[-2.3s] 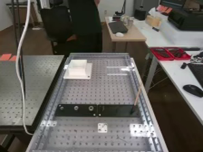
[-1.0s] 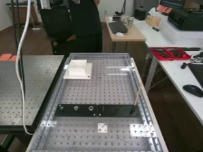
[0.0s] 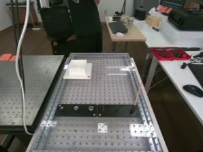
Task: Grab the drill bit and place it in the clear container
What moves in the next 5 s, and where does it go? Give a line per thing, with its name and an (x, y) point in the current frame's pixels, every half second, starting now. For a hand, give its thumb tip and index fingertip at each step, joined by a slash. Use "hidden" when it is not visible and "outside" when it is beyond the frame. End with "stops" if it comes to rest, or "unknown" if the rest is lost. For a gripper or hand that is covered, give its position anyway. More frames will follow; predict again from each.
five-fingered robot hand: outside outside outside outside (103, 26)/(128, 26) (106, 51)/(129, 53) (109, 72)/(129, 77) (111, 86)/(124, 92) (114, 94)/(122, 98) (116, 98)/(123, 102) (117, 101)/(124, 104)
black-gloved human hand: outside outside outside outside outside (103, 6)/(109, 7) (105, 13)/(111, 13) (107, 17)/(112, 17) (108, 20)/(112, 20) (108, 21)/(112, 21) (108, 22)/(113, 22)
bare human hand: outside outside outside outside (105, 9)/(104, 14) (107, 23)/(106, 28) (105, 26)/(104, 31) (104, 27)/(103, 32) stops

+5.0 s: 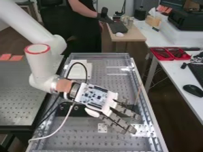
five-fingered robot hand: (117, 101)/(124, 104) (117, 102)/(122, 106) (118, 103)/(123, 105) (119, 104)/(125, 106) (118, 104)/(123, 106) (118, 105)/(123, 107) stops

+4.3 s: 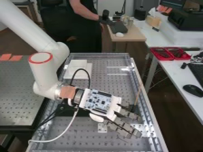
five-fingered robot hand: (118, 106)/(123, 107) (118, 106)/(123, 107) (117, 106)/(122, 107) (118, 105)/(123, 107) (120, 100)/(125, 102) (120, 88)/(125, 90) (118, 74)/(123, 75) (117, 62)/(122, 63) (116, 55)/(121, 55) (117, 53)/(122, 53) (118, 52)/(123, 52)
black-gloved human hand: (109, 24)/(113, 25) (109, 25)/(113, 25) (109, 25)/(113, 25) (110, 24)/(114, 24) (111, 20)/(116, 20) (111, 17)/(115, 16) (110, 13)/(114, 13) (109, 12)/(113, 11) (109, 10)/(112, 9) (109, 10)/(113, 10) (110, 12)/(114, 11)

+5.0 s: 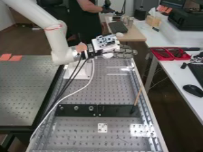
five-fingered robot hand: (118, 52)/(123, 52) (119, 55)/(124, 55) (120, 59)/(125, 58) (118, 59)/(128, 57) (112, 54)/(122, 51) (109, 51)/(119, 49) (108, 50)/(118, 48) (107, 48)/(118, 47) (105, 47)/(119, 47) (103, 46)/(123, 48) (101, 45)/(125, 47)
black-gloved human hand: (110, 12)/(114, 11) (110, 13)/(114, 13) (110, 14)/(114, 14) (109, 14)/(114, 14) (107, 12)/(112, 12) (106, 10)/(111, 10) (106, 9)/(111, 9) (105, 8)/(111, 8) (104, 7)/(110, 7) (103, 6)/(109, 5) (101, 4)/(108, 4)
bare human hand: (104, 27)/(103, 32) (105, 27)/(104, 31) (105, 26)/(104, 31) (107, 25)/(106, 30) (112, 26)/(114, 27) (113, 27)/(119, 26) (113, 27)/(118, 26) (113, 27)/(118, 26) (110, 20)/(114, 20) (106, 9)/(107, 12) outside

